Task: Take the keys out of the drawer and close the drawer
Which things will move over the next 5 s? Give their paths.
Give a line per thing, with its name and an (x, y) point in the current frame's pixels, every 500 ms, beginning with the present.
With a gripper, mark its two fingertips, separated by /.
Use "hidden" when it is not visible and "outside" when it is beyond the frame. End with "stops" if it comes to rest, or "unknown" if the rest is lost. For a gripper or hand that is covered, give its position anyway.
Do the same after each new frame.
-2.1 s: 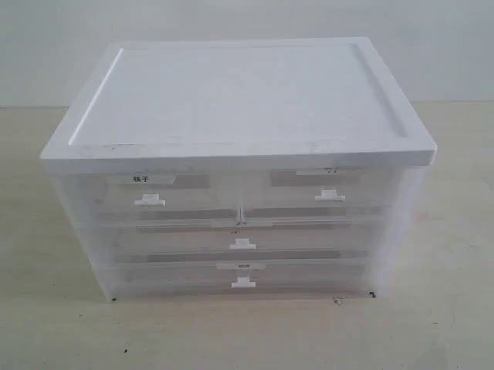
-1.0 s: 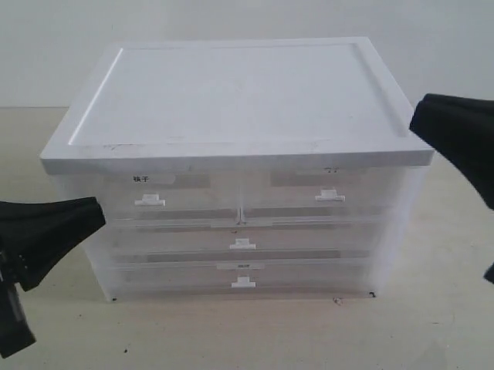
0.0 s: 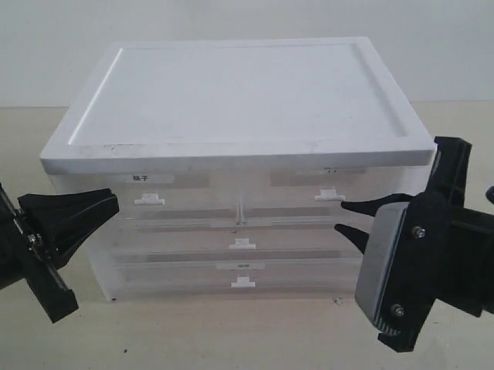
white plastic drawer cabinet: (239, 166) (237, 163) (237, 163) (239, 161) stops
small clear plastic drawer: (317, 176) (313, 173) (313, 173) (316, 170) (318, 166) (319, 164) (319, 163) (319, 165) (321, 171) (323, 178) (323, 180)
robot's left gripper: (114, 198)/(116, 200) (106, 187)/(108, 190) (106, 187)/(108, 189) (106, 187)/(109, 190) (106, 187)/(109, 190) (106, 187)/(109, 190) (106, 188)/(109, 190) (107, 188)/(109, 190) (107, 188)/(109, 190) (108, 190)/(110, 192) (110, 192)/(112, 194)
robot's right gripper: (343, 225)/(349, 206) (328, 228)/(333, 209) (314, 234)/(326, 186) (322, 232)/(330, 198) (325, 219)/(334, 186) (327, 203)/(338, 171) (326, 205)/(336, 174) (325, 187)/(326, 185) (317, 249)/(317, 249) (298, 209)/(321, 150) (260, 201)/(278, 148)

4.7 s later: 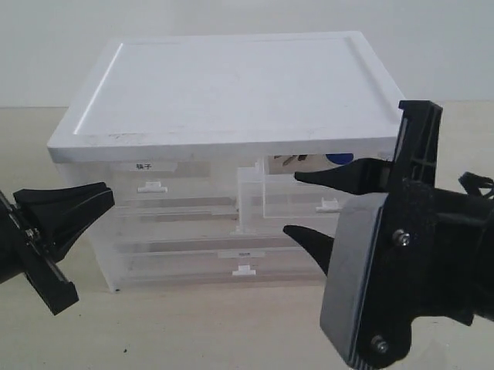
small clear plastic drawer: (323, 180) (323, 180) (323, 180) (323, 180) (323, 180) (323, 180) (323, 180) (323, 180) (325, 182) (329, 189) (333, 197)
bunch of keys with blue fob: (318, 153) (318, 153) (318, 153) (318, 153) (318, 153) (318, 153) (318, 153) (318, 153) (319, 154) (321, 160) (323, 166)
robot's left gripper: (109, 191)/(111, 193) (112, 194)/(114, 197) (113, 195)/(115, 198) (113, 196)/(116, 198) (116, 199)/(118, 202) stops
robot's right gripper: (290, 227)/(301, 176) (267, 102)/(302, 59) outside (225, 104)/(228, 99) outside (376, 262)/(379, 237) (346, 243)/(347, 217) (326, 242)/(325, 218) (327, 222)/(328, 202) (341, 210)/(341, 209) (344, 280)/(344, 280)

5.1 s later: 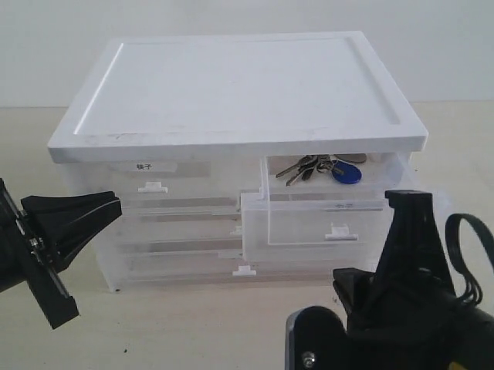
small clear plastic drawer: (333, 199) (333, 199) (333, 199) (333, 199) (329, 203) (342, 223) (358, 240) (364, 252) (364, 256) stops
bunch of keys with blue fob: (323, 167) (323, 167) (323, 167) (323, 167) (321, 170) hidden hidden (332, 216) (335, 218) (340, 223) (343, 225)
robot's left gripper: (117, 201)/(119, 203) (118, 201)/(120, 203) (125, 212)/(127, 215) (129, 211)/(131, 214) (130, 212)/(132, 215) (129, 210)/(131, 213) stops
robot's right gripper: (345, 277)/(345, 277) (341, 210)/(360, 164) (360, 210)/(368, 180) (321, 234)/(326, 191) (315, 223)/(315, 215) (337, 260)/(336, 255) (351, 284)/(350, 279) (349, 296)/(343, 238) (338, 196)/(368, 169) (308, 216)/(353, 184) (303, 219)/(350, 188)

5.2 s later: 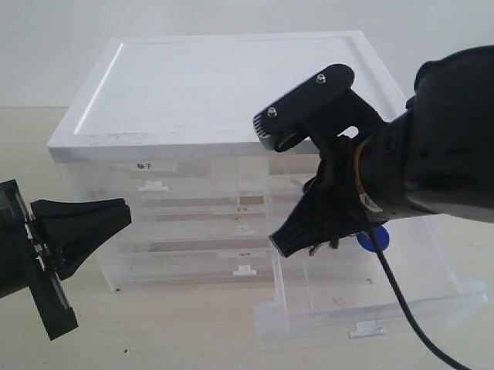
bunch of keys with blue fob: (343, 225) (352, 214) (352, 247) (352, 249) (351, 252) (349, 250) (343, 241) (343, 247) (346, 246) (357, 241) (351, 233)
robot's right gripper: (321, 208)/(339, 195) (338, 191)/(338, 190) (344, 139)/(344, 139) (332, 219)/(371, 179) (328, 269)/(349, 219) (336, 270)/(343, 236) (322, 196)/(322, 195) (315, 230)/(342, 176) (322, 245)/(347, 198) (332, 183)/(332, 183) (330, 257)/(375, 184)

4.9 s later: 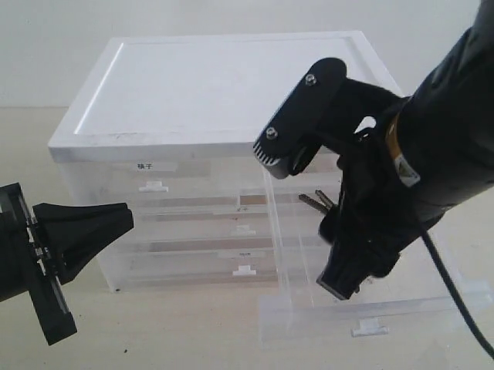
bunch of keys with blue fob: (351, 234) (351, 229) (351, 226) hidden hidden hidden hidden hidden hidden (239, 334) (239, 334)
robot's left gripper: (130, 212)/(132, 215) (130, 213)/(132, 216) (130, 213)/(132, 216) (130, 213)/(132, 216) (130, 213)/(132, 215) (130, 212)/(132, 215) (130, 213)/(132, 216) (137, 226)/(138, 229) stops
robot's right gripper: (344, 240)/(373, 193) (342, 245)/(368, 202) (353, 223)/(362, 206) (338, 168)/(346, 147) (294, 103)/(308, 78) (198, 144)/(210, 120) (213, 175)/(225, 157) (227, 181)/(238, 163) (211, 204)/(244, 155) (228, 168)/(231, 164) (314, 364)/(314, 364)

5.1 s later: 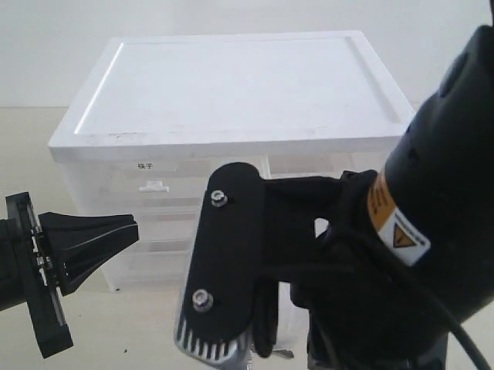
small clear plastic drawer: (365, 256) (343, 214) (328, 181) (320, 168) (317, 164) (318, 162) (318, 162) (310, 157) stops
robot's left gripper: (136, 225)/(138, 228) (136, 225)/(138, 228) (136, 225)/(138, 228) (136, 225)/(138, 228) (136, 225)/(138, 228) (138, 231)/(140, 234) (167, 289)/(168, 293) (163, 264)/(165, 267) (171, 243)/(173, 245) (87, 195)/(90, 198) outside
robot's right gripper: (318, 367)/(318, 367) (358, 253)/(358, 253) (357, 188)/(357, 188) (350, 156)/(350, 156) (328, 196)/(328, 196) (326, 179)/(326, 179) (296, 194)/(296, 194) (299, 193)/(299, 193) (303, 193)/(303, 193) (372, 105)/(372, 105) outside

